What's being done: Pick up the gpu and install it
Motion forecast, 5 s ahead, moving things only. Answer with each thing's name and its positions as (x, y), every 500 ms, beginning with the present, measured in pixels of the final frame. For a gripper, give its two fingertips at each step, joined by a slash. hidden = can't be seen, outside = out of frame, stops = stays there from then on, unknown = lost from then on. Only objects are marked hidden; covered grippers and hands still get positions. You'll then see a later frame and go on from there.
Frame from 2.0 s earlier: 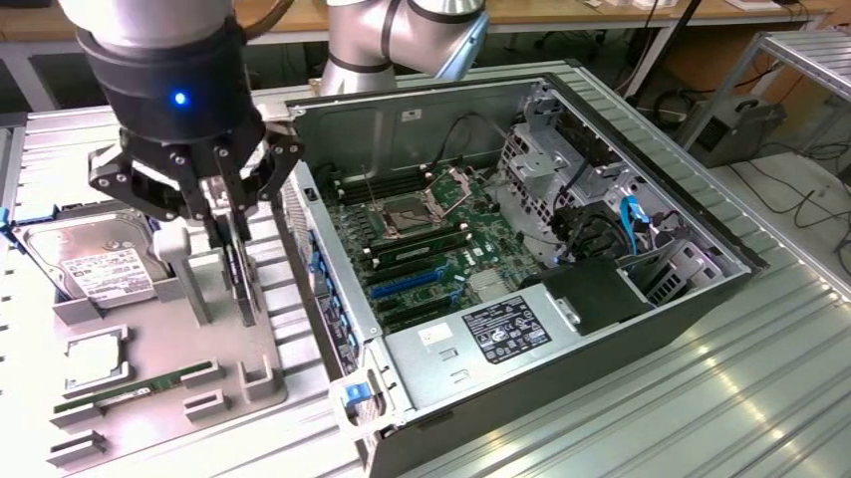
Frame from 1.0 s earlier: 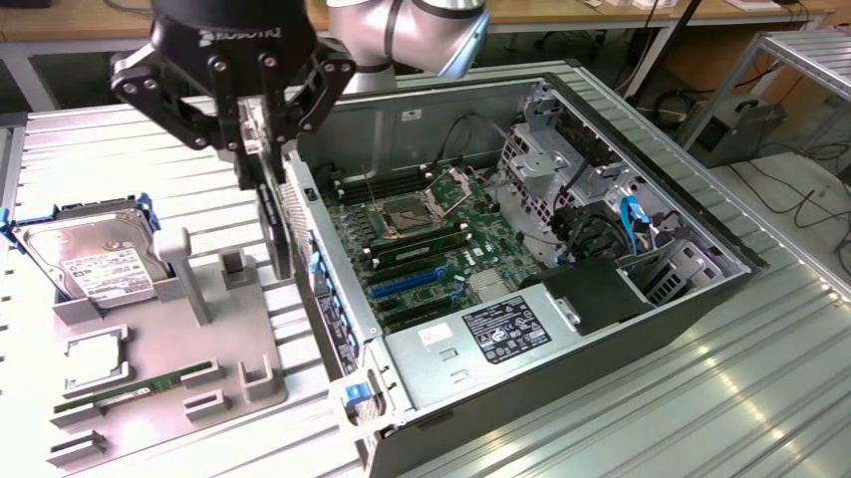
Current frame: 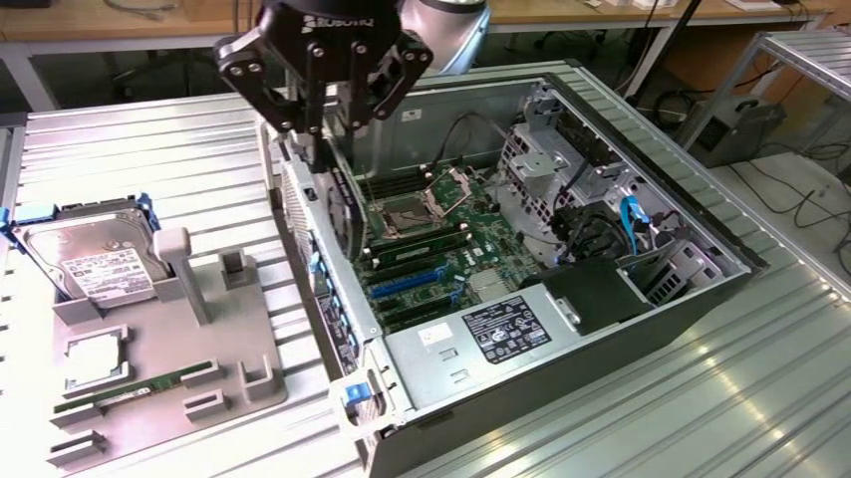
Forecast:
graphics card: (338, 191) (362, 189) (385, 188) (409, 186) (433, 184) (448, 185) (455, 188) (462, 191) stops
gripper: (417, 152)/(398, 153) (443, 150)/(425, 151) (469, 148)/(451, 149) (496, 153)/(479, 155) (516, 159)/(500, 161) (525, 166)/(510, 167) (532, 172)/(517, 173) (540, 178)/(526, 180) stops

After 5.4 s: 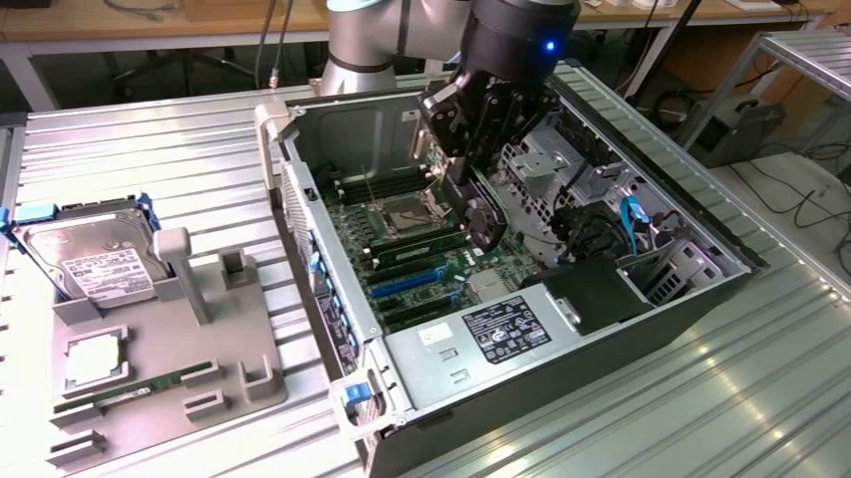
graphics card: (465, 193) (465, 192) (463, 191) (461, 191) (460, 193) (457, 195) (455, 197) (453, 200) (451, 203) stops
gripper: (541, 179)/(527, 180) (540, 179)/(527, 181) (539, 179)/(527, 183) (537, 182)/(526, 187) (536, 184)/(526, 190) (535, 186)/(526, 193) (533, 189)/(526, 196) (531, 192)/(525, 200) (530, 194)/(525, 203) stops

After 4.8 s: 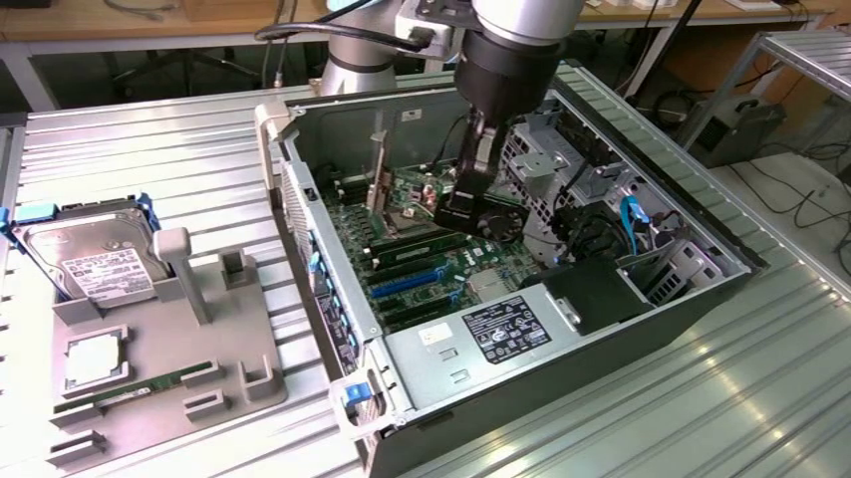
graphics card: (448, 207) (446, 210) (445, 212) (445, 213) (443, 215) (439, 219) (435, 223) (431, 227) (427, 231) (422, 235) (418, 240)
gripper: (528, 198)/(526, 207) (526, 200)/(526, 210) (525, 202)/(526, 213) (523, 204)/(526, 214) (522, 204)/(527, 215) (521, 205)/(526, 216) (511, 209)/(516, 220) (503, 215)/(509, 226) (498, 220)/(504, 231) (492, 226)/(497, 237) (488, 231)/(493, 242)

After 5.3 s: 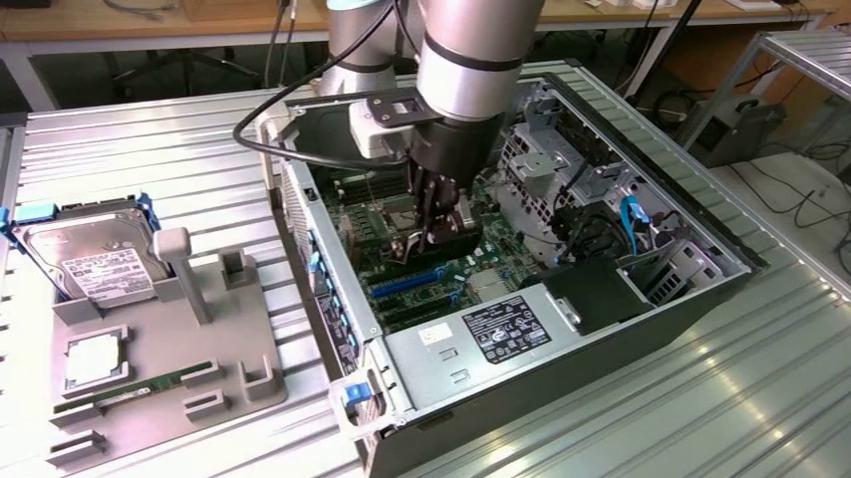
graphics card: (415, 243) (412, 251) (410, 256) (408, 260) (409, 262) stops
gripper: (486, 236)/(491, 247) (482, 243)/(487, 254) (481, 245)/(486, 256) (478, 247)/(483, 258) (475, 254)/(480, 265) (472, 258)/(477, 268) (470, 259)/(475, 270) (469, 260)/(474, 271) (470, 261)/(474, 272) (469, 258)/(475, 274) (469, 254)/(477, 273)

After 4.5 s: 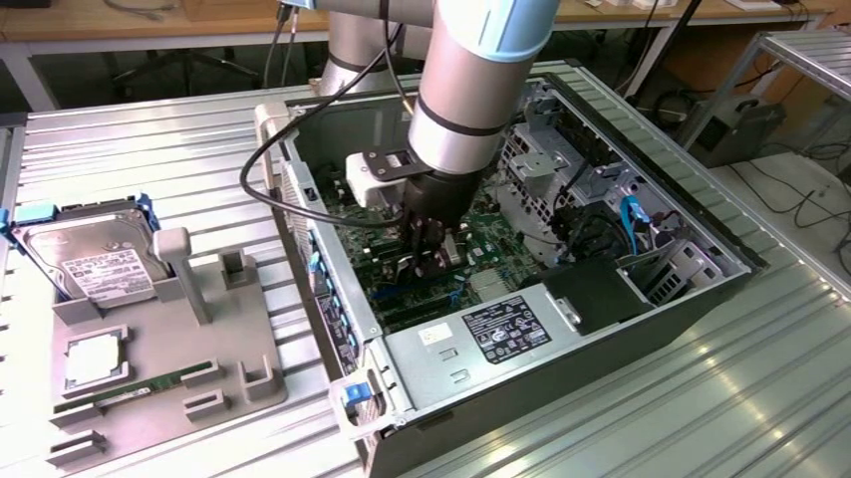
gripper: (469, 258)/(475, 274) (469, 254)/(477, 273) (470, 248)/(479, 268) (471, 242)/(481, 262) (473, 240)/(479, 253) (474, 244)/(474, 246) (472, 248)/(472, 248) stops

